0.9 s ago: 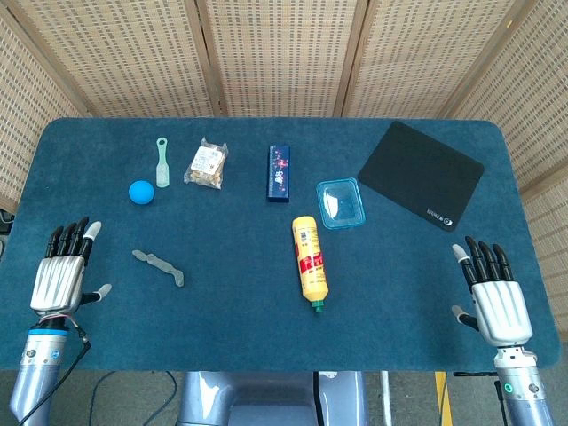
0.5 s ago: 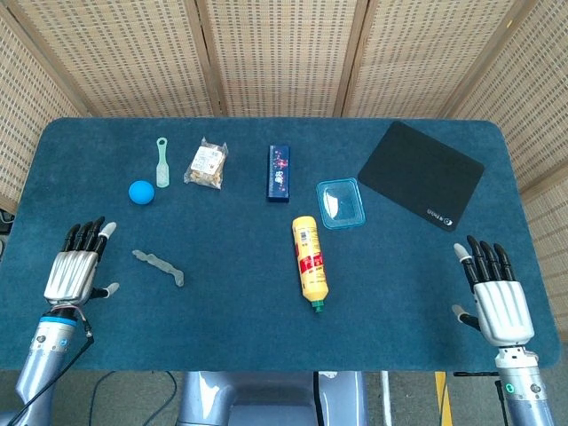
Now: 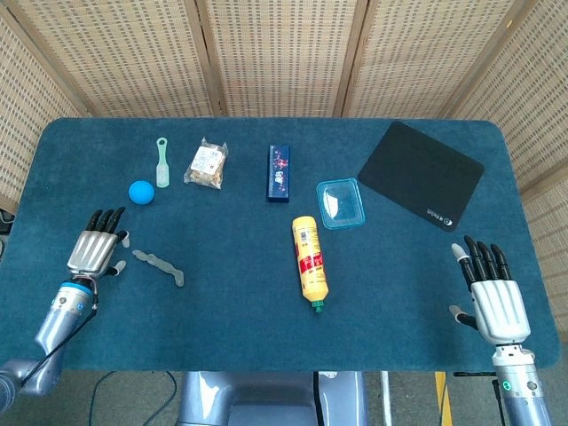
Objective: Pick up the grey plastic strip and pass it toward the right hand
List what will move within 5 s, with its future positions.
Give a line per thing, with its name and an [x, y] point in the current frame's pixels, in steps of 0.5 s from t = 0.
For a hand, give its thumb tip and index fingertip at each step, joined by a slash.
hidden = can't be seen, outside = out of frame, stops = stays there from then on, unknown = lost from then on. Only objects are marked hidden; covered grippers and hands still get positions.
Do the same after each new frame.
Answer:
grey plastic strip: [161, 265] [161, 265] [162, 264] [165, 263] [168, 260] [185, 249] [253, 242] [306, 253] [318, 257] [320, 264] [319, 264]
left robot hand: [123, 264]/[127, 244] [140, 264]/[145, 249] [149, 263]/[153, 252] [151, 262]/[154, 254] [152, 259]/[155, 252] [172, 251]/[173, 243] [242, 249]/[244, 241] [292, 261]/[293, 253] [303, 264]/[304, 257] [306, 272]/[309, 264] [307, 272]/[310, 264]
right robot hand: [452, 308]/[453, 246] [453, 307]/[455, 245] [453, 308]/[456, 245] [453, 308]/[456, 246] [452, 308]/[456, 246] [436, 304]/[435, 241] [387, 285]/[373, 235] [353, 269]/[335, 234] [340, 268]/[326, 242] [335, 268]/[321, 243] [331, 264]/[326, 253]

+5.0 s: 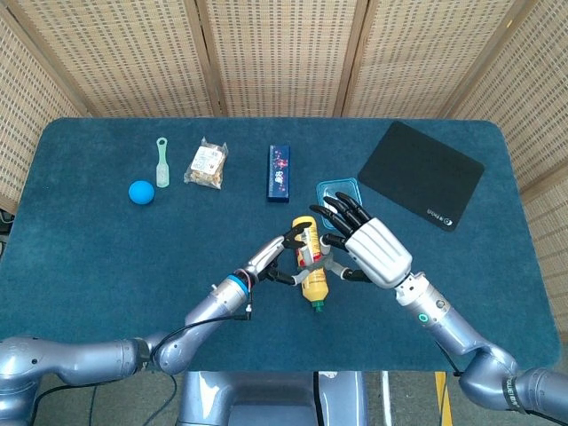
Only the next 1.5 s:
grey plastic strip: [319, 264] [318, 262] [315, 257] [310, 250]
left robot hand: [307, 272]/[310, 264] [307, 270]/[309, 262] [297, 264]/[298, 257] [282, 256]/[283, 249]
right robot hand: [331, 264]/[326, 253] [331, 264]/[327, 254] [335, 259]/[332, 251] [342, 253]/[338, 245]

